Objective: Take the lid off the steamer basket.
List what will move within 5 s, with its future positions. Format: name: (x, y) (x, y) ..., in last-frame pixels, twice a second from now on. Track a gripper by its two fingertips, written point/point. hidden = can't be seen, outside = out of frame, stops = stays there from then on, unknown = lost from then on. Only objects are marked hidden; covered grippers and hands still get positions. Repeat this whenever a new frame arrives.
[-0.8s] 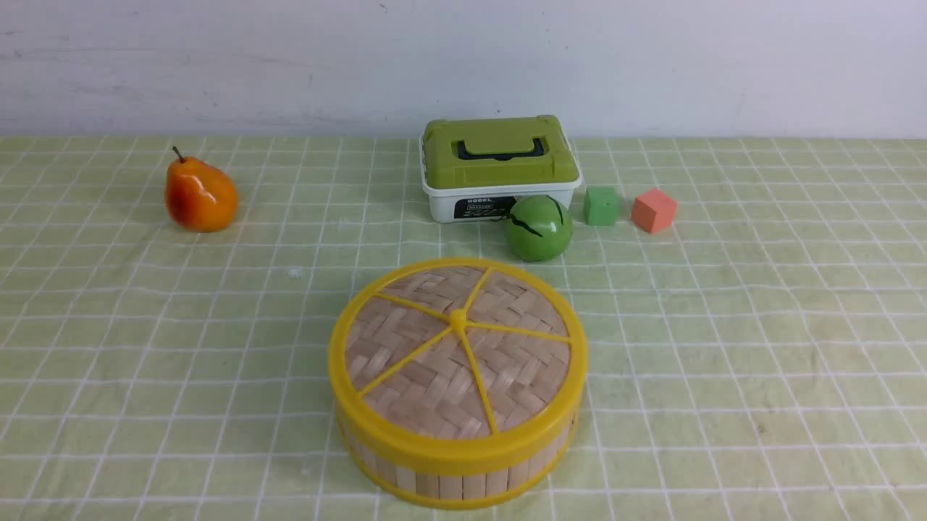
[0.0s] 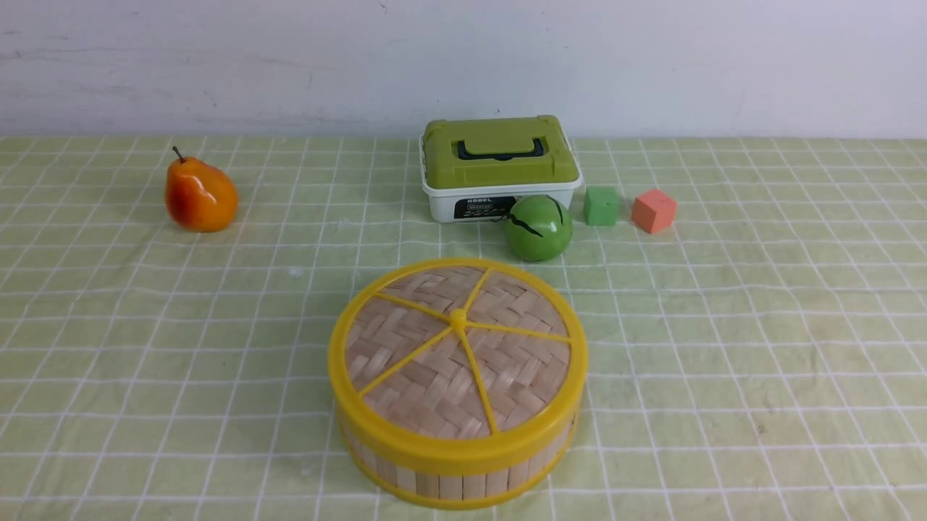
yellow-rimmed woven steamer lid: (458, 357) (458, 357) (458, 357) (458, 357) (458, 357) (458, 357) (458, 357) (458, 357) (458, 357) (458, 357) (507, 322)
robot's right gripper: outside outside outside outside outside outside outside outside (752, 226)/(754, 224) (495, 266)/(513, 248) (436, 329)/(464, 300)

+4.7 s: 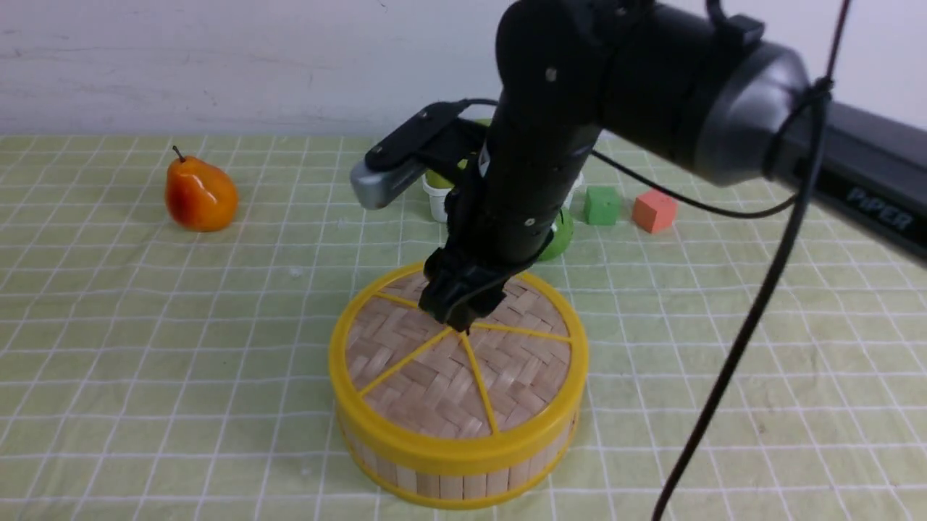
yellow-rimmed woven steamer lid: (458, 357) (540, 298) (621, 239) (680, 249) (704, 362) (704, 378) stops
robot's right gripper: (456, 317)/(486, 283) (441, 329)/(458, 311) (459, 281)/(467, 273) (756, 238)/(768, 233) (701, 325)/(711, 321) (721, 262)/(772, 249) outside outside outside outside outside

